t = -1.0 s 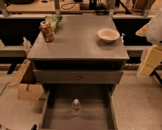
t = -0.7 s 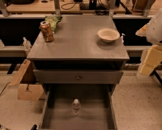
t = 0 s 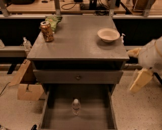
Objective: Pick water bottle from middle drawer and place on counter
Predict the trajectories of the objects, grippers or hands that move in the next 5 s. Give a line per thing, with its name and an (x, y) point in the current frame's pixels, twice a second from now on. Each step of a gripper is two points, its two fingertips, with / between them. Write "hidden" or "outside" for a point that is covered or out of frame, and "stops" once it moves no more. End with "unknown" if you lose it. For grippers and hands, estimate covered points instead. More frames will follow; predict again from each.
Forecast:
white gripper with yellow fingers: (127, 53)/(130, 92) (116, 68)/(114, 102) (114, 69)/(107, 102) (111, 70)/(104, 102) (106, 73)/(99, 105) (93, 79)/(88, 110) (82, 85)/(79, 115) (77, 90)/(75, 117) (74, 95)/(72, 118) (73, 100)/(72, 113) (75, 98)/(73, 108)

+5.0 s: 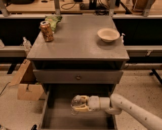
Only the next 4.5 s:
clear plastic water bottle: (76, 105) (84, 94) (94, 74) (90, 39) (83, 28) (76, 27) (68, 27) (69, 28) (69, 32) (69, 32)
white gripper with yellow fingers: (75, 98)/(73, 108) (83, 86)/(79, 95) (92, 64)/(88, 74) (89, 29)/(83, 41) (82, 18)/(76, 28) (74, 19)/(69, 27) (66, 19)/(61, 26) (67, 20)/(62, 27) (69, 24)/(63, 31) (68, 24)/(63, 31)

